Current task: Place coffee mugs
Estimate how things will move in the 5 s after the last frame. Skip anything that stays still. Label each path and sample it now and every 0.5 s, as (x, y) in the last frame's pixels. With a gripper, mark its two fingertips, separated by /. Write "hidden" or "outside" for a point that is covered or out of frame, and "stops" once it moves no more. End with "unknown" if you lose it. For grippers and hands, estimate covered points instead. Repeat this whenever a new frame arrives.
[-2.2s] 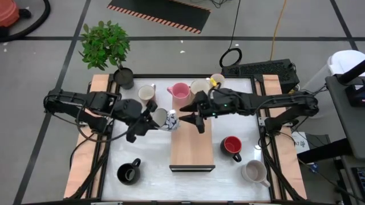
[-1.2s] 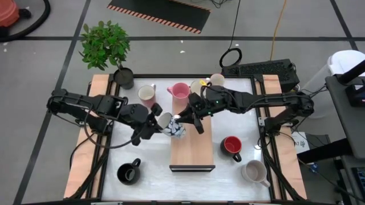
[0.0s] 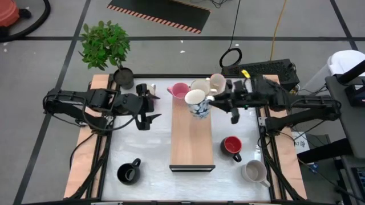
blue and white patterned mug: (197, 104) (205, 112) (205, 115) (204, 115) (203, 114) (201, 114) (200, 113) (200, 113) (200, 111) stops
robot's left gripper: (160, 99)/(161, 114) (159, 99)/(162, 113) (159, 106)/(163, 119) (160, 108)/(164, 121) (166, 114)/(170, 127) (167, 113)/(171, 126) (167, 114)/(170, 127) (166, 114)/(169, 127) (166, 115)/(169, 128) (166, 116)/(170, 128) (160, 115)/(165, 128)
robot's right gripper: (209, 101)/(209, 99) (219, 111)/(219, 109) (216, 118)/(215, 116) (216, 113)/(216, 111) (214, 115)/(214, 113) (211, 115)/(210, 113) (209, 116)/(209, 114) (209, 114)/(209, 111) (209, 110)/(209, 107) (209, 110)/(210, 107) (212, 109)/(213, 105)

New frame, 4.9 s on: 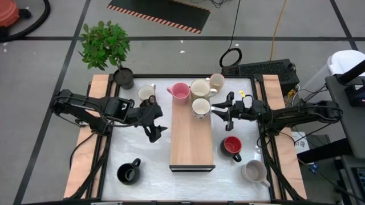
tall red mug with white interior: (148, 96) (148, 96) (148, 96) (148, 96) (148, 96) (147, 96) (150, 95) (154, 100) (159, 108) (177, 97) (179, 95)
robot's left gripper: (163, 116)/(167, 128) (153, 109)/(159, 118) (145, 95)/(150, 103) (146, 93)/(147, 103) (150, 94)/(149, 103) (144, 103)/(144, 104) (150, 102)/(150, 103) (160, 101)/(161, 102) (162, 108)/(163, 109) (177, 97)/(178, 97) (180, 95)/(180, 95)
robot's right gripper: (211, 109)/(212, 105) (218, 107)/(218, 102) (221, 95)/(221, 92) (226, 87)/(225, 84) (218, 90)/(219, 87) (216, 95)/(216, 92) (218, 104)/(216, 101) (210, 112)/(210, 107) (195, 126)/(192, 111) (191, 114)/(193, 95) (189, 106)/(194, 86)

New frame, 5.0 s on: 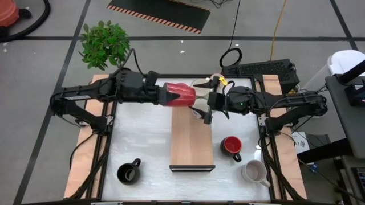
robot's left gripper: (180, 95)/(180, 95) (180, 97)/(181, 97) (182, 100)/(183, 100) (182, 99)/(183, 99) (183, 99)/(184, 99) (186, 99)/(187, 99) (186, 99)/(186, 99) (186, 100)/(187, 100) (185, 102)/(189, 103) (180, 101)/(185, 102) (181, 103)/(183, 104)
robot's right gripper: (189, 106)/(194, 86) (186, 109)/(189, 90) (184, 112)/(186, 92) (184, 109)/(186, 90) (185, 109)/(186, 90) (187, 108)/(190, 90) (185, 105)/(188, 88) stops

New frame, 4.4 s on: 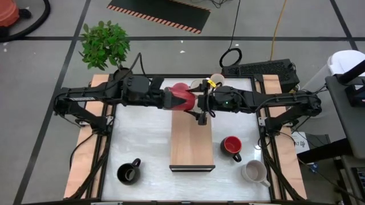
tall red mug with white interior: (180, 99) (179, 102) (178, 104) (177, 108) (180, 120) (185, 117) (185, 118) (186, 116) (188, 109) (191, 102) (197, 90)
robot's left gripper: (180, 100)/(186, 101) (180, 102)/(183, 103) (180, 104)/(180, 104) (176, 112)/(177, 113) (175, 128)/(175, 129) (178, 127)/(177, 128) (178, 128)/(177, 130) (177, 130)/(176, 131) (177, 130)/(176, 132) (179, 113)/(178, 126) (163, 78)/(169, 91)
robot's right gripper: (184, 108)/(187, 91) (184, 108)/(187, 91) (184, 108)/(187, 91) (188, 120)/(189, 104) (197, 119)/(196, 106) (196, 106)/(193, 99) (191, 108)/(188, 103) (187, 108)/(183, 105) (186, 103)/(185, 103) (191, 89)/(190, 89) (204, 69)/(204, 68)

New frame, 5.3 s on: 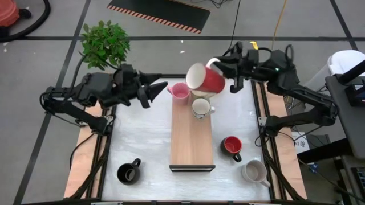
tall red mug with white interior: (205, 79) (213, 76) (212, 82) (212, 102) (208, 113) (198, 114) (196, 115) (196, 116) (195, 115) (186, 109) (179, 101)
robot's left gripper: (163, 74)/(169, 83) (171, 71)/(175, 78) (186, 74)/(189, 81) (183, 78)/(182, 92) (190, 109)/(184, 124) (186, 118)/(180, 132) (183, 123)/(179, 131) (183, 123)/(182, 125) (183, 122)/(183, 123) (173, 113)/(173, 114) (169, 109)/(169, 110)
robot's right gripper: (215, 59)/(215, 57) (220, 52)/(220, 51) (216, 59)/(216, 58) (203, 85)/(203, 85) (192, 107)/(192, 107) (181, 114)/(181, 115) (179, 115)/(179, 115) (179, 115)/(179, 116) (182, 105)/(180, 108) (198, 82)/(198, 84) (233, 76)/(234, 76)

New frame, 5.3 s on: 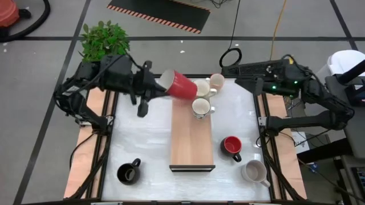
tall red mug with white interior: (178, 85) (175, 95) (177, 101) (180, 108) (181, 107) stops
robot's left gripper: (170, 92)/(170, 93) (169, 101)/(169, 102) (174, 114)/(173, 115) (178, 116)/(177, 117) (181, 115)/(180, 116) (181, 115)/(180, 116) (180, 114)/(180, 115) (181, 111)/(180, 115) (178, 110)/(177, 115) (173, 106)/(175, 111) (170, 111)/(172, 116)
robot's right gripper: (234, 81)/(235, 80) (223, 87)/(224, 86) (230, 79)/(228, 79) (230, 78)/(228, 78) (230, 79)/(228, 79) (231, 80)/(228, 79) (232, 80)/(229, 79) (233, 79)/(230, 78) (234, 80)/(232, 78) (228, 86)/(228, 83) (228, 91)/(226, 88)

